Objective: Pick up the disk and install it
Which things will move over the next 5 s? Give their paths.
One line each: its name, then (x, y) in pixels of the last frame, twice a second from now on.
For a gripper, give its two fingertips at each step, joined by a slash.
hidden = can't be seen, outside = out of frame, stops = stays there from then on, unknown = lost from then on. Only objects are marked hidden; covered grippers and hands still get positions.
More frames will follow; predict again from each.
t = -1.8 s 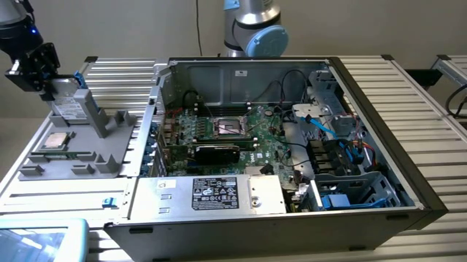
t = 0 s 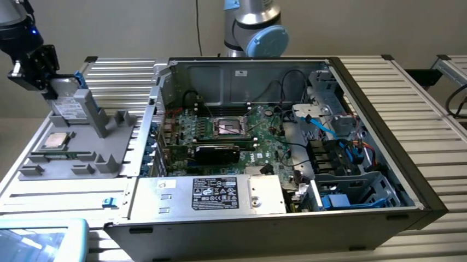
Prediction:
hard disk in blue caddy: (70, 98) (70, 97) (69, 97) (69, 96) (68, 95) (67, 94) (66, 92) (65, 90) (63, 87) (60, 82) (56, 75)
gripper: (60, 93)/(54, 102) (60, 95)/(55, 102) (59, 94)/(54, 101) (58, 91)/(53, 99) (57, 90)/(52, 97) (56, 88)/(51, 95) (56, 87)/(50, 94) (54, 84)/(49, 91) (52, 81)/(46, 88) (50, 77)/(44, 84) (45, 69)/(39, 76)

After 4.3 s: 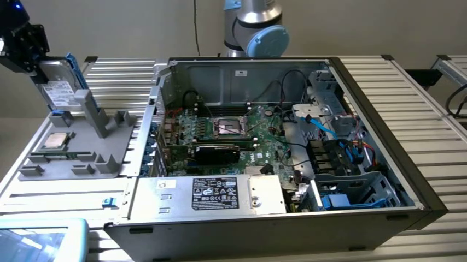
hard disk in blue caddy: (61, 84) (58, 78) (55, 70) (53, 60) (55, 53) (61, 46) (66, 42) (72, 38) (80, 34) (88, 31) (93, 29)
gripper: (51, 79)/(45, 86) (47, 72)/(41, 79) (42, 64)/(36, 71) (40, 54)/(33, 61) (41, 46)/(34, 53) (47, 40)/(40, 46) (51, 36)/(45, 42) (58, 32)/(51, 38) (65, 27)/(59, 34) (73, 24)/(67, 30) (76, 20)/(71, 27)

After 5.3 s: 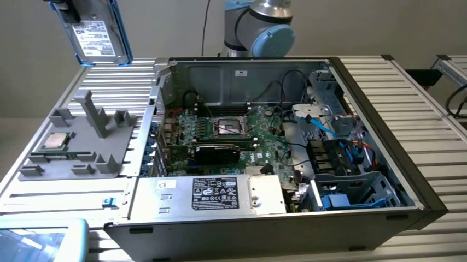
hard disk in blue caddy: (96, 27) (99, 26) (101, 26) (104, 25) (106, 25) (110, 25) (114, 25) (119, 25) (128, 25) (139, 24) (148, 23)
gripper: (81, 19)/(75, 26) (87, 19)/(81, 25) (87, 18)/(82, 24) (88, 17)/(82, 23) (90, 16)/(84, 23) (93, 16)/(87, 23) (95, 16)/(90, 23) (101, 15)/(95, 22) (110, 14)/(105, 21) (121, 12)/(116, 19) (129, 11)/(125, 18)

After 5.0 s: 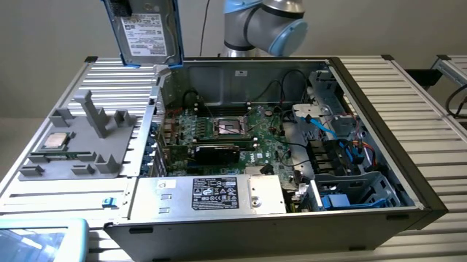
hard disk in blue caddy: (148, 23) (153, 23) (155, 23) (165, 23) (174, 23) (180, 24) (185, 25) (190, 27) (201, 28) (212, 28) (223, 29)
gripper: (129, 11)/(125, 18) (135, 11)/(130, 18) (136, 11)/(132, 19) (143, 11)/(139, 19) (157, 10)/(154, 18) (162, 11)/(159, 19) (165, 13)/(162, 21) (171, 14)/(168, 22) (181, 15)/(179, 23) (195, 14)/(194, 23) (209, 14)/(209, 22)

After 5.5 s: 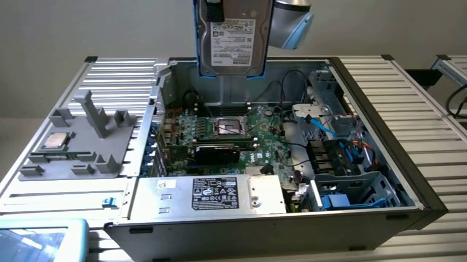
hard disk in blue caddy: (234, 29) (239, 31) (249, 32) (264, 33) (279, 32) (293, 33) (305, 36) (317, 39) (327, 43) (337, 46) (344, 48)
gripper: (215, 15)/(215, 22) (219, 17)/(219, 25) (230, 19)/(231, 27) (245, 18)/(247, 26) (262, 15)/(264, 24) (275, 16)/(279, 24) (287, 18)/(291, 27) (298, 21)/(304, 30) (310, 23)/(316, 32) (320, 25)/(328, 36) (329, 29)/(338, 40)

